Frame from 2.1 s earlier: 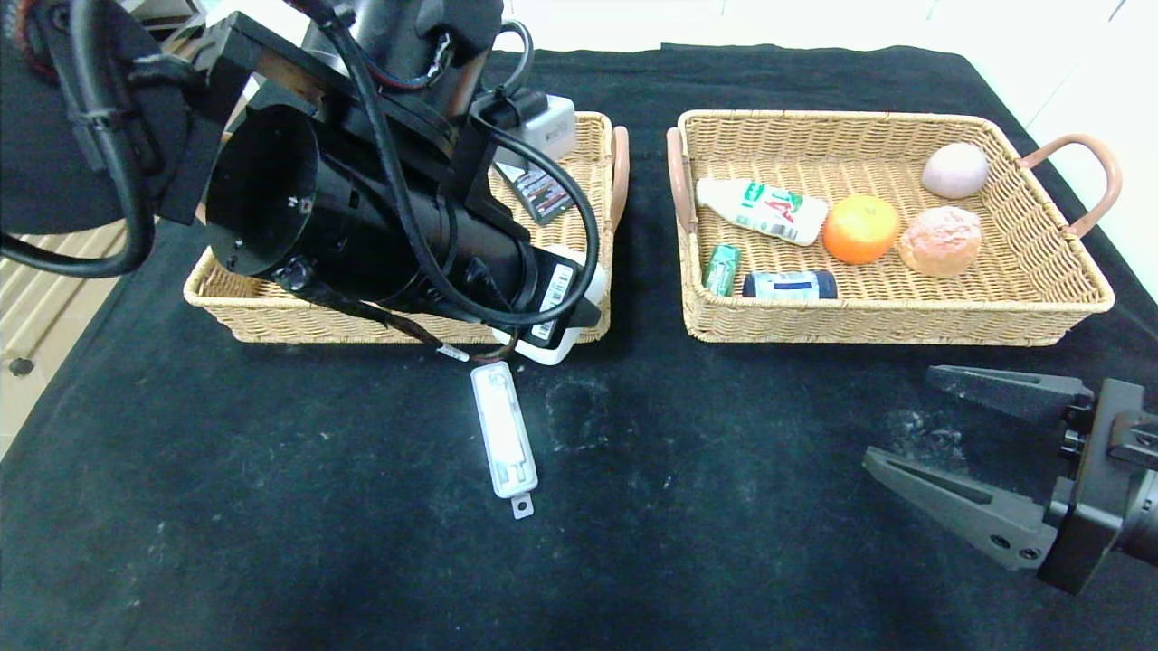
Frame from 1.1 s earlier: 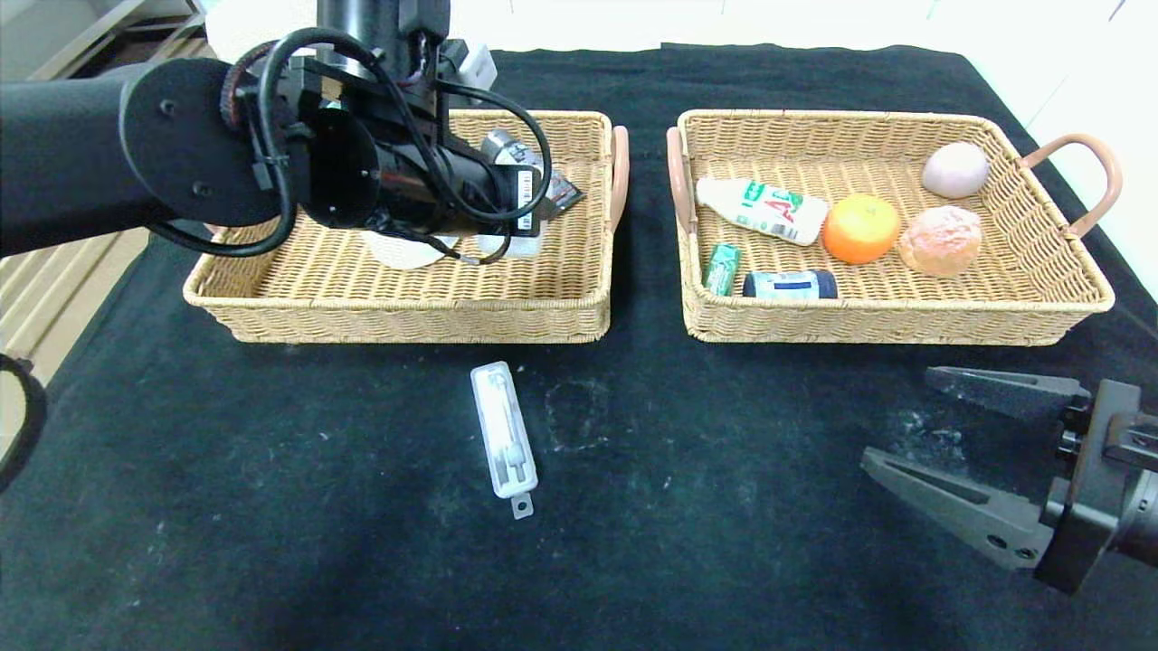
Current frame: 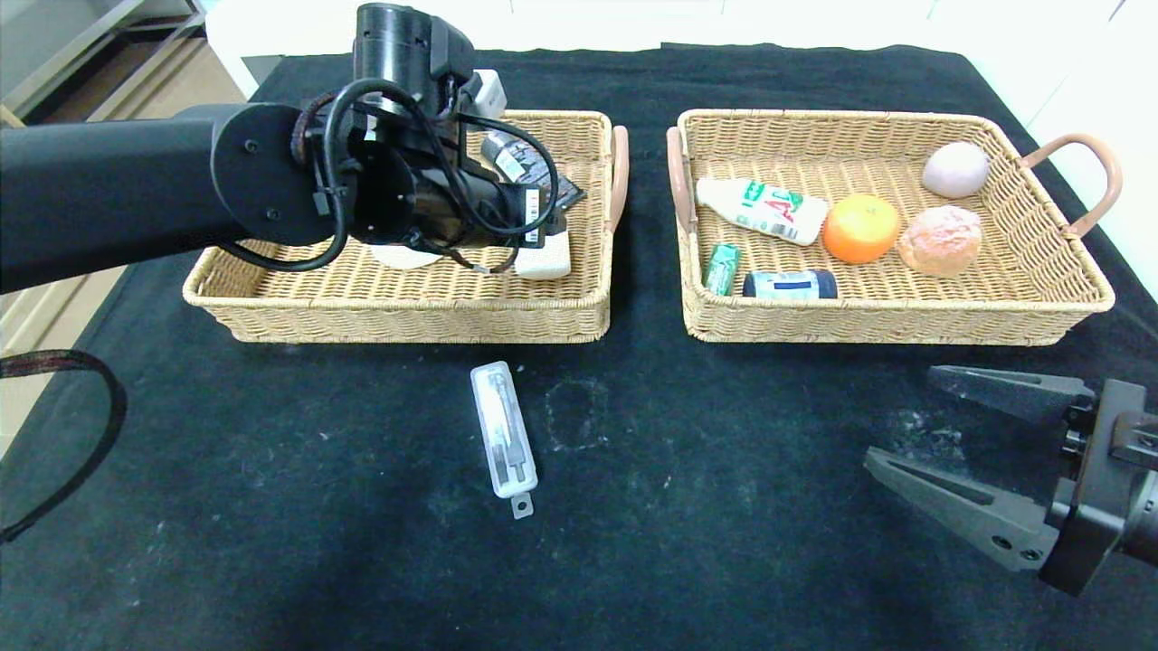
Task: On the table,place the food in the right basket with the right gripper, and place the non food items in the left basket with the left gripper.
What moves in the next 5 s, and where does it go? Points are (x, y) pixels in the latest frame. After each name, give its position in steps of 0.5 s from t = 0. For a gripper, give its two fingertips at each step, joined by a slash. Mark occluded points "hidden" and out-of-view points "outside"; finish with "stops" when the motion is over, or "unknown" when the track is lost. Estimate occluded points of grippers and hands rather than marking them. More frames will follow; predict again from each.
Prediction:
left gripper: (566, 226)/(507, 228) (554, 233)/(459, 223) (539, 302)/(437, 292) (562, 355)/(456, 351) (560, 389)/(457, 388) (563, 418)/(463, 418) (563, 423)/(466, 425) (542, 423)/(475, 427) (525, 425)/(485, 425) (525, 425)/(485, 425) (521, 417)/(479, 417)

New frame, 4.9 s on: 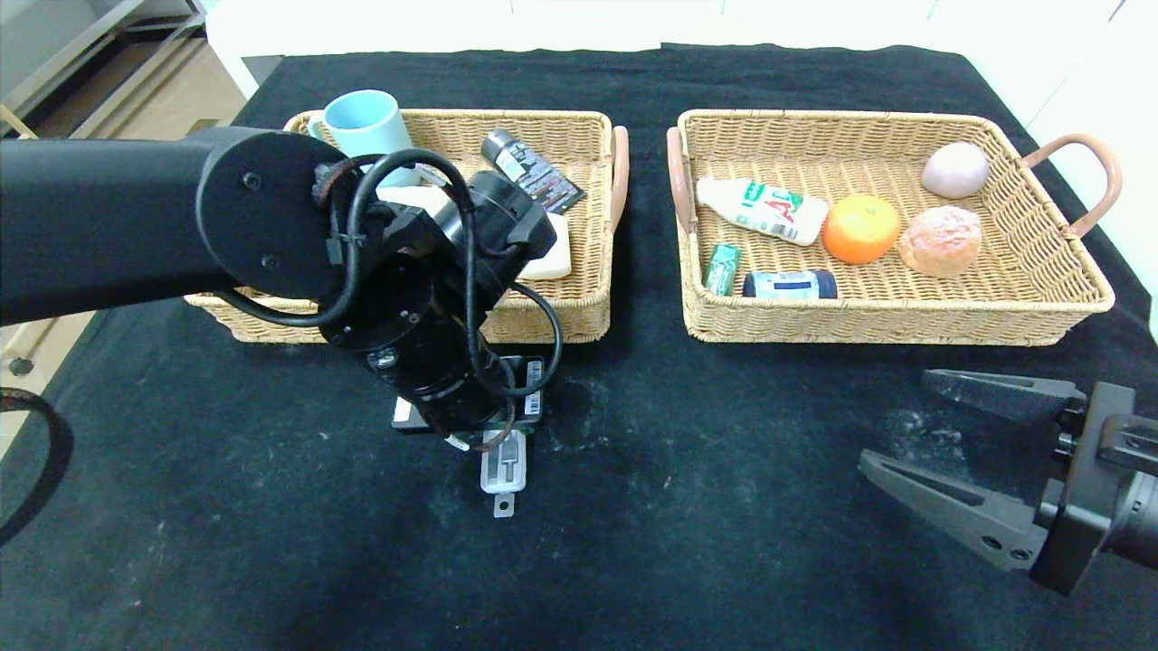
clear plastic tool case: (503, 430) (489, 416) (467, 378) (439, 305) (427, 233) (431, 188) (449, 211) (466, 244) stops
left gripper: (523, 421)/(483, 421) (514, 405)/(466, 405) (496, 369)/(441, 367) (469, 299)/(415, 297) (456, 231)/(404, 231) (460, 192)/(408, 195) (473, 190)/(427, 194) (488, 195)/(441, 199) (499, 195)/(423, 199) (487, 211)/(408, 213) (385, 289)/(344, 282)

